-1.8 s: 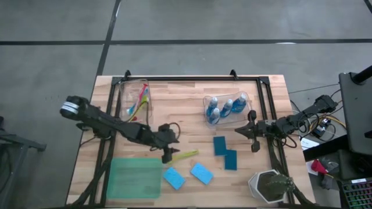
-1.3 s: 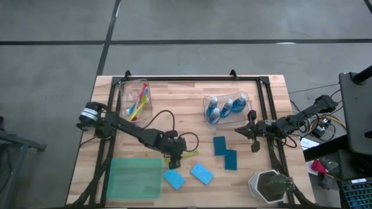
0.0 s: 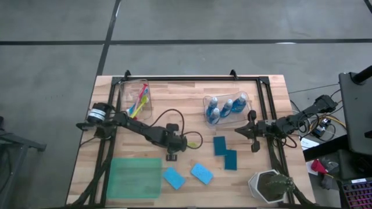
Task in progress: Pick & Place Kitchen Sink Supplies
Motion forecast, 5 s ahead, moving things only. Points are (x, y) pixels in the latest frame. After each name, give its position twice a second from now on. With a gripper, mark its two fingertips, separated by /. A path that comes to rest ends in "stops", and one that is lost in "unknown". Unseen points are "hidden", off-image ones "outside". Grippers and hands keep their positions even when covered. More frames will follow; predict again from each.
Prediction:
yellow-green dish brush: (181, 147) (166, 117) (148, 100) (137, 97) (138, 99) (138, 102) stops
robot's left gripper: (178, 142)/(178, 144) (167, 117)/(168, 119) (140, 93)/(142, 94) (131, 101)/(133, 102) (134, 101)/(136, 102) (152, 102)/(154, 104) (173, 136)/(173, 139) (178, 154)/(176, 161) (177, 163)/(175, 169) (178, 167)/(175, 172) (177, 165)/(176, 169)

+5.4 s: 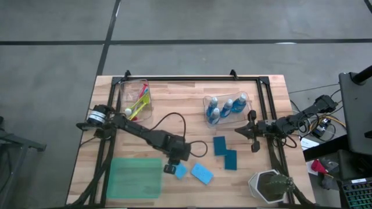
light blue sponge: (177, 168) (177, 168) (177, 169) (178, 166) (176, 163) (168, 155) (152, 164) (143, 172) (143, 174) (142, 176) (142, 177)
robot's left gripper: (180, 159)/(179, 162) (179, 158)/(178, 162) (179, 158)/(177, 164) (179, 160)/(178, 163) (180, 154)/(180, 154) (168, 146)/(168, 146) (148, 158)/(148, 158) (142, 168)/(142, 168) (141, 169)/(141, 169) (140, 174)/(140, 174) (139, 173)/(139, 173)

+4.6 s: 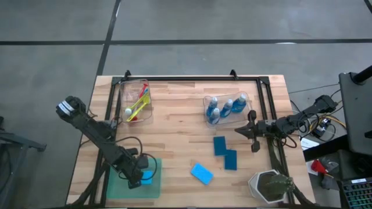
light blue sponge: (202, 173) (202, 173) (202, 173) (202, 173) (202, 173) (202, 173) (202, 173) (202, 173) (202, 172) (197, 168) (179, 165)
robot's left gripper: (140, 173)/(140, 173) (139, 173)/(139, 173) (139, 172)/(140, 175) (144, 175)/(145, 179) (164, 164)/(164, 169) (183, 150)/(181, 159) (198, 152)/(195, 160) (202, 158)/(200, 165) (199, 163)/(197, 166) (193, 160)/(193, 160) (174, 156)/(174, 156)

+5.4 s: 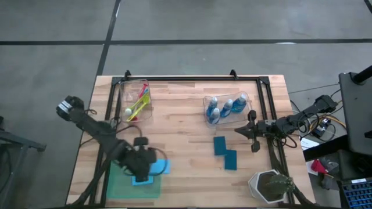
light blue sponge: (158, 167) (141, 172) (141, 175) stops
robot's left gripper: (152, 161)/(152, 161) (135, 169)/(135, 169) (135, 174)/(135, 174) (135, 174)/(135, 176) (134, 173)/(134, 177) (148, 161)/(149, 165) (161, 142)/(163, 146) (173, 144)/(174, 148) (176, 157)/(176, 161) stops
robot's right gripper: (235, 130)/(235, 130) (235, 130)/(235, 130) (235, 130)/(235, 130) (235, 130)/(235, 130) (235, 130)/(235, 130) (235, 130)/(235, 130) (235, 130)/(235, 130) (239, 124)/(239, 124) (234, 127)/(233, 127) (230, 135)/(233, 132) (227, 141)/(230, 139)

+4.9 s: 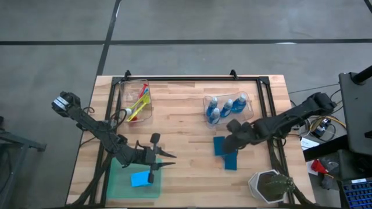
dark blue scrub sponge: (220, 146) (220, 146) (219, 146) (216, 147) (208, 145) (199, 143) (191, 140) (189, 139) (188, 137) stops
robot's left gripper: (176, 157)/(175, 162) (176, 157)/(175, 162) (176, 157)/(175, 162) (176, 157)/(175, 162) (176, 157)/(175, 162) (176, 157)/(175, 162) (175, 147)/(175, 152) (175, 140)/(177, 151) (178, 137)/(180, 148) (181, 129)/(183, 140) (182, 139)/(182, 140)
robot's right gripper: (226, 140)/(229, 138) (224, 143)/(228, 141) (222, 145)/(225, 143) (219, 145)/(220, 145) (211, 143)/(211, 143) (198, 139)/(198, 139) (196, 138)/(196, 138) (194, 137)/(194, 137) stops

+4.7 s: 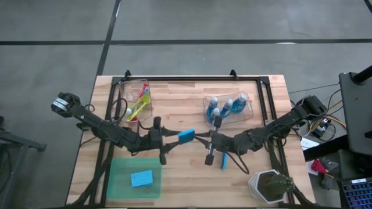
dark blue scrub sponge: (187, 136) (186, 139) (157, 158) (136, 178) (138, 183) (139, 182) (140, 180) stops
robot's left gripper: (181, 131)/(183, 139) (181, 141)/(182, 141) (152, 157)/(152, 158) (132, 176)/(132, 176) (136, 183)/(136, 184) (136, 183)/(136, 184) (137, 179)/(137, 179) (139, 175)/(139, 178) (139, 175)/(138, 179) (136, 176)/(136, 180) (133, 171)/(133, 175)

